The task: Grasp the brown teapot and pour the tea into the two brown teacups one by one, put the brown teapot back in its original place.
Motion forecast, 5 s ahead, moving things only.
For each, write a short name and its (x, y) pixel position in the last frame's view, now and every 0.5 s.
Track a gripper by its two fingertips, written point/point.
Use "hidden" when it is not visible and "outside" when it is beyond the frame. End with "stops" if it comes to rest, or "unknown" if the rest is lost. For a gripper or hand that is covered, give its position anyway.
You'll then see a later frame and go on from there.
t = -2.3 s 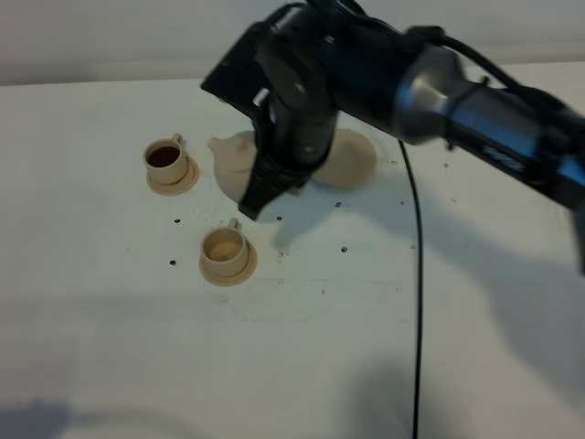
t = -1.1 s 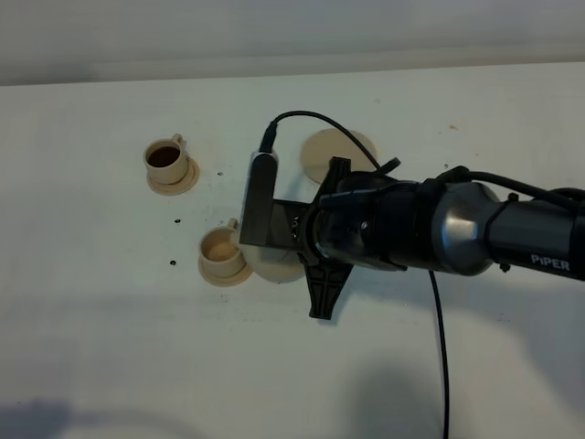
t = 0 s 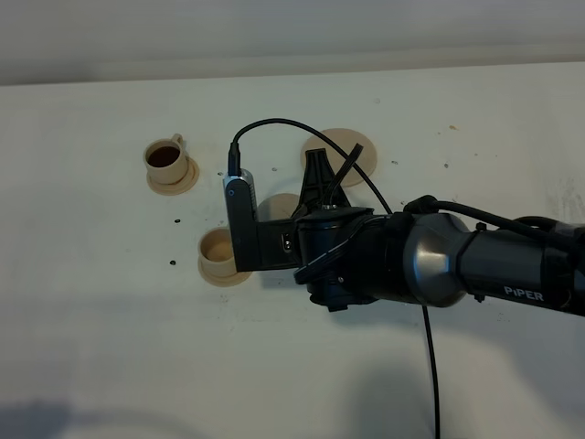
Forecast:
brown teapot: (284, 226) (277, 221) (267, 217) (264, 214) (262, 207) (260, 202) (258, 199) (254, 195) (252, 193) (250, 192) (246, 191)
black robot gripper: (324, 239)/(324, 226) (316, 232)/(315, 219) (307, 222)/(303, 210) (303, 217)/(298, 204) (299, 210)/(293, 198) (296, 204)/(288, 192) (293, 199)/(285, 188) (289, 194)/(280, 184) (286, 191)/(277, 181) (284, 190)/(275, 180) (279, 187)/(270, 178)

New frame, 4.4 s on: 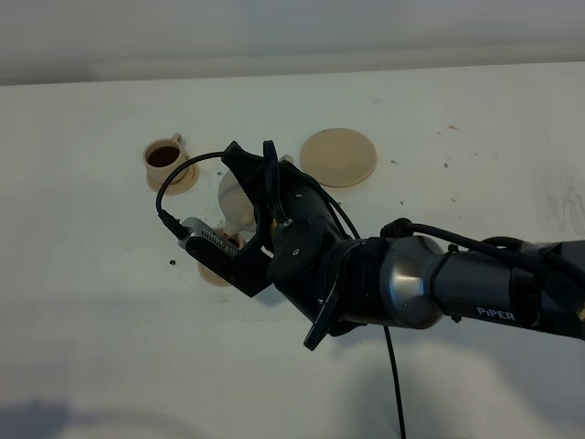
brown teapot: (251, 193) (247, 191) (245, 190) (253, 196) (261, 202) (266, 212) (256, 241) (258, 233) (298, 138) (324, 118) (333, 148)
black robot gripper: (285, 191)/(276, 181) (280, 188)/(271, 178) (278, 187)/(269, 177) (289, 198)/(283, 187) (301, 209)/(297, 197) (308, 224)/(308, 211) (298, 254)/(301, 242) (299, 247)/(304, 235) (330, 159)/(338, 149) (348, 141)/(357, 134) (354, 172)/(363, 165)

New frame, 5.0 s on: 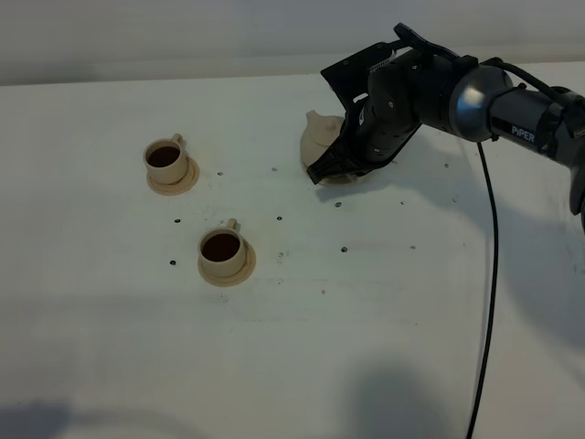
black robot gripper: (354, 172)/(363, 165) (353, 171)/(362, 164) (361, 176)/(373, 169) (412, 211)/(443, 196) (497, 312)/(524, 294) (583, 437)/(583, 426) outside outside outside outside outside

